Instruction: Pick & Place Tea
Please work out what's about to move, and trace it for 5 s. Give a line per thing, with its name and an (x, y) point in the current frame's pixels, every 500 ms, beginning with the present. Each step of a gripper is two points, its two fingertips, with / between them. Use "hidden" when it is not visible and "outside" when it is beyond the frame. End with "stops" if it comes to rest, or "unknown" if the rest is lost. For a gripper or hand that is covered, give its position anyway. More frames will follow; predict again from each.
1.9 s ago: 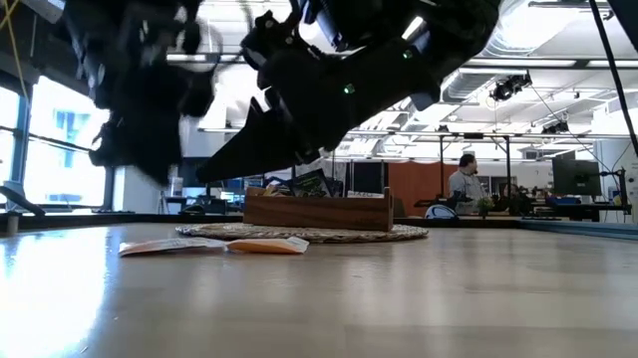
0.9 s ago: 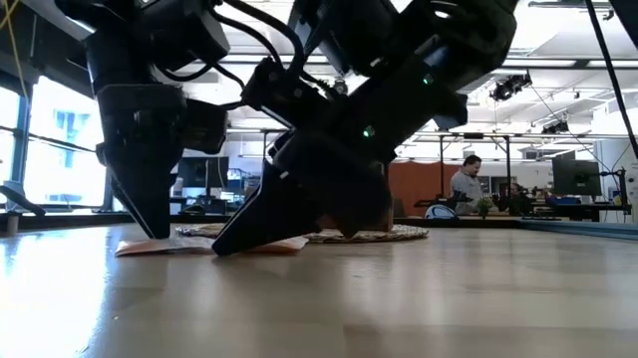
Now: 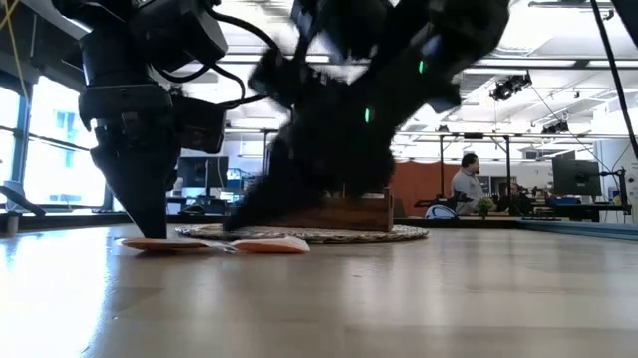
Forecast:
white and orange tea packet: (173, 244) (225, 198) (247, 129) (257, 116) (265, 113) (289, 124) (325, 139) (368, 169) (363, 194) (367, 199) (365, 203)
white and orange tea packet: (269, 245) (296, 245) stops
robot's left gripper: (156, 249)/(156, 249) (207, 191)/(207, 191) (233, 119)/(233, 119) (241, 109)/(241, 109) (249, 99)/(249, 99) (259, 117)/(261, 118) (259, 120)/(264, 120) (258, 141)/(264, 142) (256, 149)/(262, 150) (253, 152)/(259, 153) (246, 157)/(251, 159)
robot's right gripper: (226, 229)/(228, 224) (263, 103)/(269, 112) (275, 90)/(279, 103) (272, 95)/(276, 107) (271, 98)/(273, 102) (275, 101)/(275, 102) (333, 157)/(333, 157) (361, 157)/(361, 157) (357, 188)/(358, 188) (360, 181)/(363, 178) (334, 130)/(337, 132)

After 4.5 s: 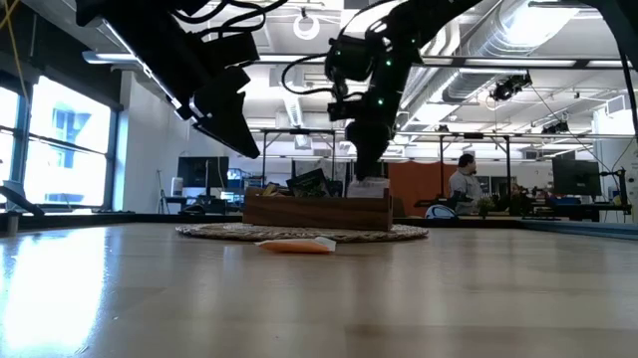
white and orange tea packet: (296, 245) (296, 245) (296, 245) (296, 245) (288, 252) (284, 255) (284, 255) (285, 255) (287, 255) stops
robot's left gripper: (253, 152)/(259, 153) (246, 157)/(251, 159) (227, 143)/(227, 138) (222, 162)/(224, 159) (222, 165)/(224, 159) (217, 210)/(219, 206) (224, 192)/(215, 180) (228, 233)/(227, 233) (243, 255)/(243, 255) (242, 281)/(242, 281) (244, 281)/(244, 281)
robot's right gripper: (360, 181)/(363, 178) (334, 130)/(337, 132) (284, 153)/(284, 160) (323, 231)/(322, 229) (321, 265)/(314, 261) (306, 231)/(300, 226) (306, 164)/(306, 168) (309, 209)/(310, 214) (296, 224)/(299, 228) (300, 245)/(303, 250) (324, 222)/(328, 231)

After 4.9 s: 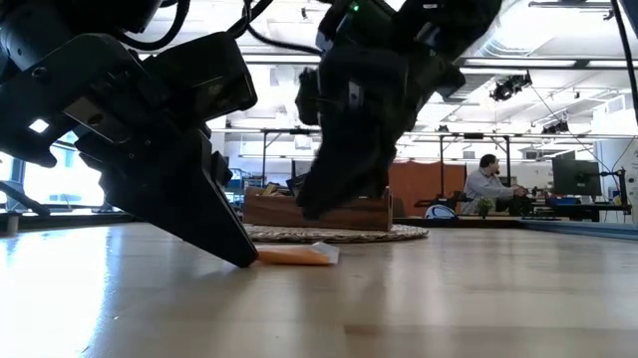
white and orange tea packet: (290, 255) (290, 255) (296, 253) (304, 252) (306, 251) (308, 250) (321, 229) (341, 133) (351, 163) (360, 191) (359, 198)
robot's left gripper: (243, 281)/(243, 281) (254, 271)/(254, 271) (266, 246)/(266, 246) (263, 266)/(263, 266) (260, 270)/(260, 270) (265, 263)/(265, 263) (233, 167)/(233, 167) (189, 101)/(189, 101) (183, 107)/(183, 107) stops
robot's right gripper: (302, 208)/(306, 220) (321, 228)/(326, 239) (320, 227)/(324, 237) (328, 227)/(331, 240) (337, 239)/(345, 250) (332, 241)/(337, 247) (331, 222)/(331, 222) (349, 113)/(349, 113) (368, 176)/(368, 176) (370, 175)/(370, 175) (364, 181)/(365, 179)

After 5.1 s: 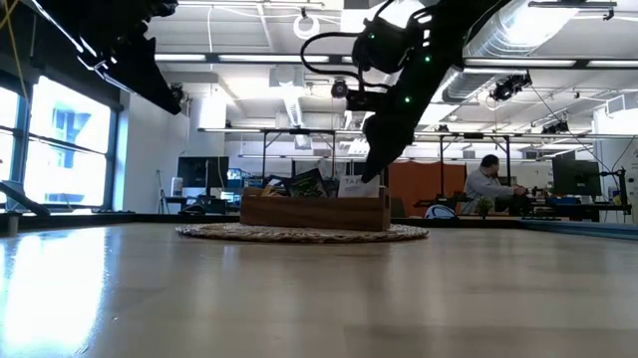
white and orange tea packet: hidden hidden hidden (35, 260) (174, 252) (226, 248) (247, 245) (256, 243) (246, 241) (270, 217) (326, 180)
robot's left gripper: (180, 109)/(180, 109) (110, 130)/(110, 130) outside outside (124, 248)/(124, 248) (196, 252)/(196, 252) (220, 245)/(220, 245) (223, 244)/(223, 244) (236, 236)/(236, 236) (253, 199)/(253, 199) (227, 140)/(227, 140)
robot's right gripper: (364, 181)/(366, 179) (342, 144)/(347, 141) (312, 128)/(318, 131) (298, 115)/(304, 119) (284, 132)/(290, 141) (277, 207)/(286, 218) (282, 214)/(295, 227) (288, 232)/(303, 244) (266, 239)/(280, 252) (275, 210)/(276, 212) (342, 125)/(342, 125)

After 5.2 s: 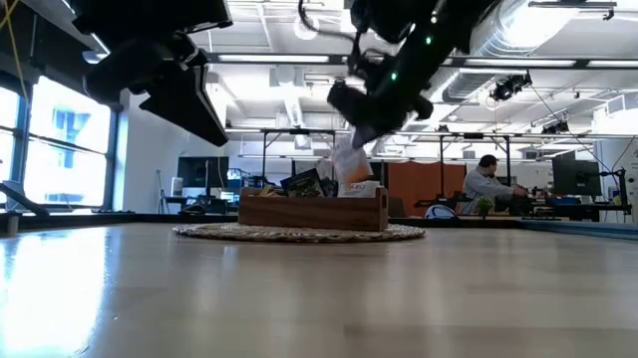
white and orange tea packet: (352, 164) (350, 176) (352, 186) (355, 190) (354, 186) (353, 180) (351, 175) (352, 180) (352, 188) (353, 192) (355, 193)
robot's left gripper: (225, 140)/(225, 140) (224, 142)/(224, 142) (224, 142)/(224, 142) (223, 142)/(223, 142) (223, 142)/(223, 142) (222, 143)/(222, 143) (222, 143)/(222, 143) (221, 143)/(221, 143) (221, 144)/(221, 144) (219, 141)/(219, 141) (144, 85)/(144, 85)
robot's right gripper: (354, 143)/(354, 143) (357, 164)/(358, 164) (354, 173)/(361, 171) (353, 144)/(361, 141) (342, 157)/(348, 158) (358, 175)/(364, 177) (351, 163)/(352, 163) (355, 161)/(355, 161) (352, 166)/(352, 166) (354, 178)/(358, 176) (388, 77)/(395, 81)

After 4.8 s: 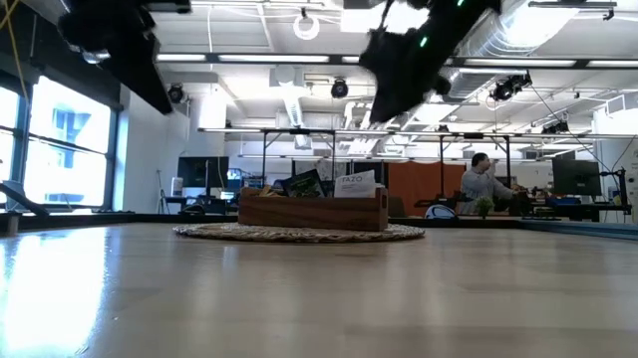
robot's left gripper: (176, 115)/(176, 115) (119, 65)/(119, 65) (133, 64)/(133, 64) (136, 62)/(136, 62) (126, 45)/(126, 45) (164, 102)/(164, 102) stops
robot's right gripper: (369, 130)/(377, 129) (425, 27)/(429, 32) (456, 50)/(452, 62) (488, 59)/(481, 68) (489, 69)/(483, 76) (488, 97)/(483, 102) (490, 105)/(485, 109) stops

